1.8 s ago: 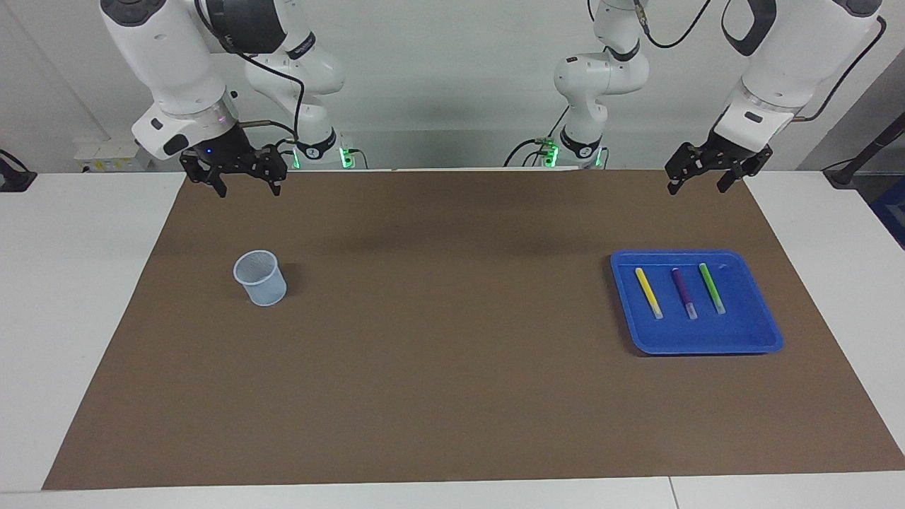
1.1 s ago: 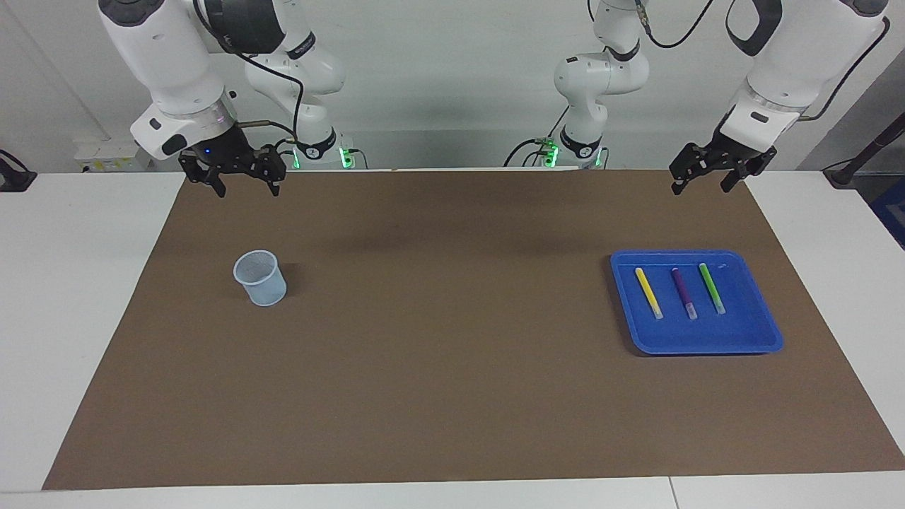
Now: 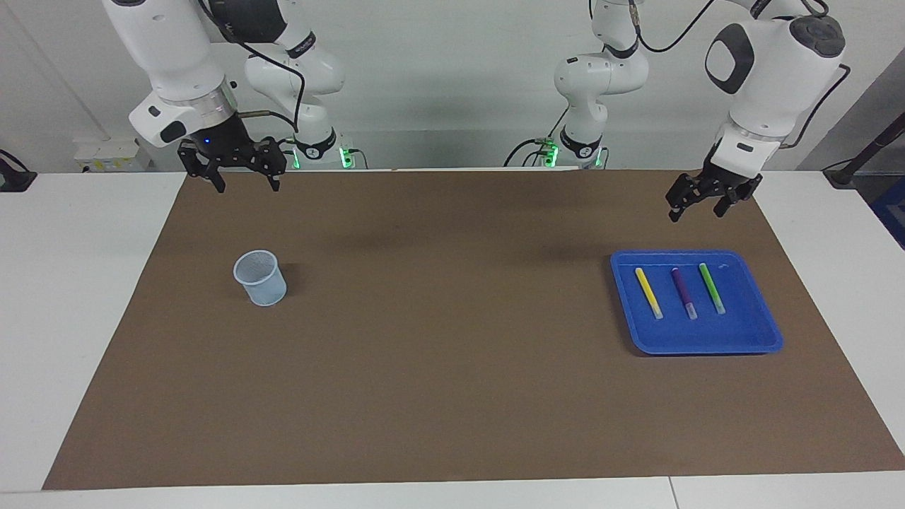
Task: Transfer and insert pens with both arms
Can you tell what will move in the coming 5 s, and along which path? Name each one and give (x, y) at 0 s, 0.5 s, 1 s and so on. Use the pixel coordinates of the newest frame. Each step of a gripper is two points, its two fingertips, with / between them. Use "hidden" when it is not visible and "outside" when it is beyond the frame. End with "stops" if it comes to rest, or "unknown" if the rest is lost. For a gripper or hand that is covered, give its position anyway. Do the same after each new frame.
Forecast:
yellow pen: (649, 293) (649, 293) (649, 293) (649, 293) (649, 293) (649, 293) (652, 293) (647, 294) (642, 291) (623, 290) (577, 271)
robot's left gripper: (676, 220)/(717, 215) (671, 252)/(709, 246) (667, 280)/(704, 274) (657, 303)/(692, 297) (648, 305)/(682, 299) (643, 305)/(671, 299) (653, 305)/(661, 303) (651, 306)/(659, 304) (645, 304)/(652, 300) (627, 304)/(631, 298) (588, 287)/(588, 280)
robot's right gripper: (225, 190)/(276, 188) (243, 193)/(291, 188) (260, 197)/(306, 194) (267, 196)/(312, 193) (276, 198)/(320, 194) (291, 200)/(332, 196) (314, 199)/(353, 198) (348, 196)/(383, 200) (360, 195)/(391, 199) (367, 197)/(398, 202) (374, 196)/(405, 200)

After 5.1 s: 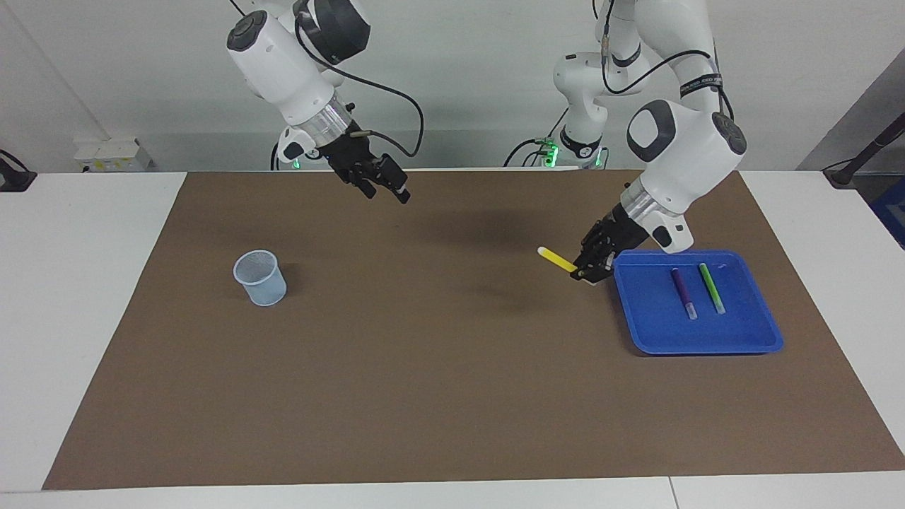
yellow pen: (566, 266) (530, 232) (506, 215) (505, 216) (502, 216) (502, 216) (502, 216) (502, 216) (502, 216) (489, 217) (431, 209)
robot's left gripper: (573, 279)/(572, 272) (536, 247)/(534, 240) (513, 231)/(510, 225) (511, 232)/(507, 226) (508, 231)/(505, 225) (508, 231)/(505, 225) (508, 230)/(505, 224) (509, 231)/(505, 224) (507, 230)/(504, 224) stops
robot's right gripper: (375, 196)/(406, 200) (383, 196)/(414, 199) (423, 199)/(453, 199) (470, 204)/(498, 203) (484, 216)/(510, 216) (487, 211)/(511, 211) (488, 213)/(507, 213) (494, 215)/(500, 215) (493, 215)/(498, 215) (482, 218)/(488, 218) (430, 216)/(437, 215)

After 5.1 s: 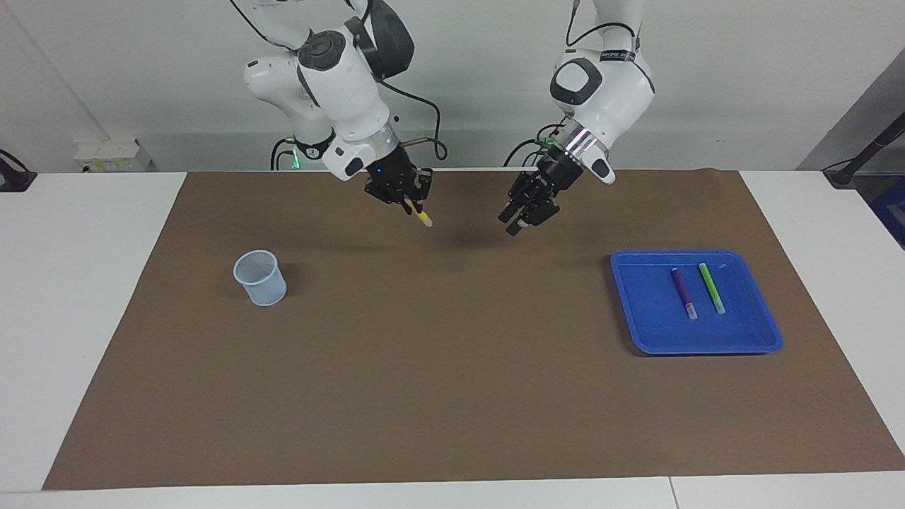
yellow pen: (414, 206) (299, 190) (246, 212) (251, 241) (256, 263) (264, 274) stops
robot's left gripper: (510, 234)/(501, 222) (555, 226)/(559, 217) (629, 217)/(643, 212) (678, 215)/(698, 213) (690, 241)/(711, 240) (688, 263)/(708, 262) (685, 279)/(708, 277) (679, 292)/(701, 290) (679, 299)/(698, 297) (680, 303)/(692, 302) (682, 303)/(688, 302)
robot's right gripper: (414, 212)/(422, 211) (301, 199)/(309, 196) (244, 219)/(253, 215) (245, 238)/(254, 235) (249, 259)/(258, 256) (246, 266)/(267, 257) (239, 253)/(280, 234) (275, 234)/(316, 212) (315, 221)/(356, 207) (354, 211)/(391, 207) (380, 204)/(415, 205)

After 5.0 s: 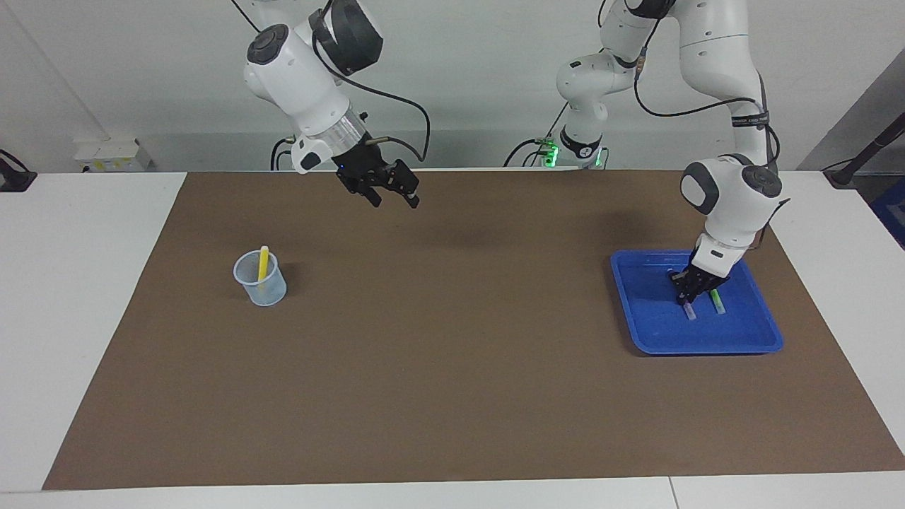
purple pen: (682, 294) (672, 288) (653, 283) (605, 268) (577, 247) (545, 222) (517, 218) (511, 217) stops
robot's left gripper: (682, 303)/(688, 302) (672, 299)/(678, 298) (656, 293)/(661, 290) (610, 280)/(612, 276) (581, 258)/(581, 253) (552, 231)/(550, 226) (521, 228)/(518, 223) (518, 227)/(515, 222) (516, 223)/(512, 218) stops
robot's right gripper: (381, 204)/(416, 205) (396, 203)/(428, 204) (396, 203)/(429, 205) (396, 203)/(429, 205) (399, 206)/(430, 207) (425, 202)/(454, 201) (452, 199)/(475, 196) (479, 203)/(500, 201) (483, 206)/(504, 204) (492, 208)/(513, 206) (496, 207)/(514, 205)

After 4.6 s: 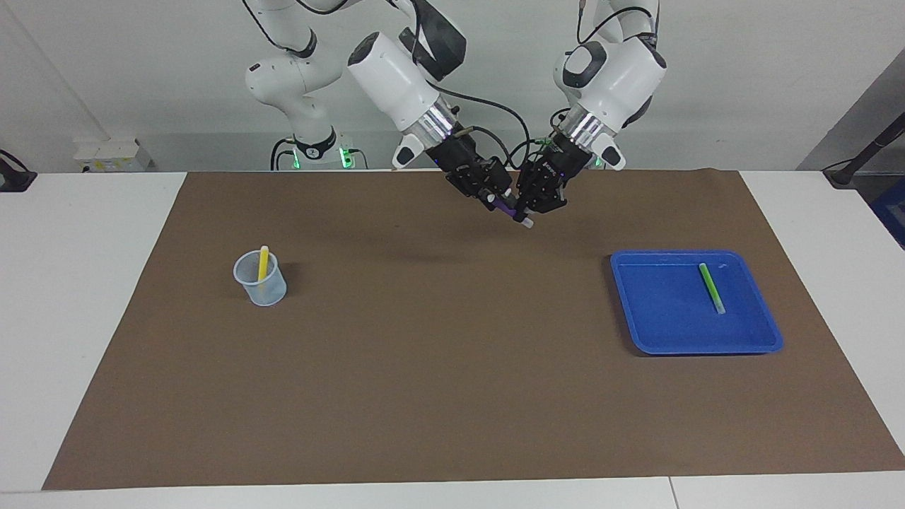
purple pen: (509, 211) (510, 209) (513, 209) (513, 210) (505, 213) (466, 216) (392, 217) (309, 220) (267, 249) (263, 265) (264, 279)
robot's left gripper: (516, 221)/(513, 216) (516, 220)/(513, 215) (519, 219)/(516, 214) (519, 219)/(516, 214) (530, 224)/(513, 205) (553, 224)/(545, 207) (602, 214)/(608, 202) (646, 207)/(666, 202) (686, 225)/(713, 223) (703, 254)/(731, 252) (702, 279)/(728, 279)
robot's right gripper: (496, 208)/(514, 206) (498, 208)/(513, 206) (503, 209)/(509, 208) (502, 209)/(509, 209) (497, 213)/(503, 212) (458, 221)/(466, 220) (394, 226)/(403, 224) (311, 229)/(320, 225) (266, 251)/(275, 245) (266, 262)/(274, 256) (256, 267)/(277, 251)

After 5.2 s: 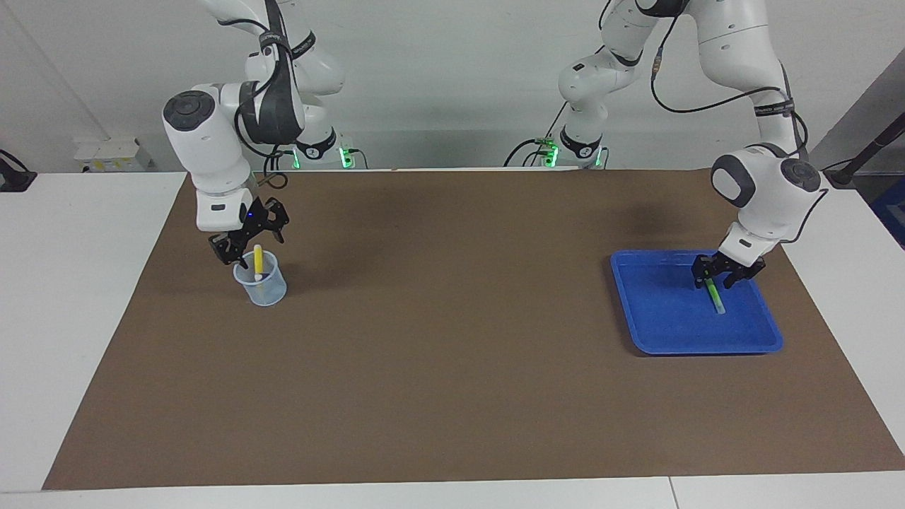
green pen: (711, 288) (711, 288) (711, 288) (708, 288) (692, 288) (658, 284) (608, 267) (569, 241) (533, 223) (510, 221) (508, 221)
robot's left gripper: (700, 287)/(727, 287) (701, 290)/(725, 290) (707, 293)/(715, 293) (708, 293)/(714, 293) (690, 295)/(696, 293) (657, 290)/(660, 287) (609, 276)/(610, 271) (571, 250)/(569, 245) (537, 232)/(534, 227) (511, 229)/(508, 224) (511, 229)/(508, 224)
robot's right gripper: (247, 266)/(279, 244) (247, 245)/(285, 218) (275, 231)/(317, 210) (301, 223)/(344, 208) (318, 216)/(360, 206) (336, 210)/(377, 204) (355, 209)/(393, 206) (377, 207)/(414, 203) (431, 199)/(466, 194) (481, 201)/(510, 197) (481, 220)/(509, 217)

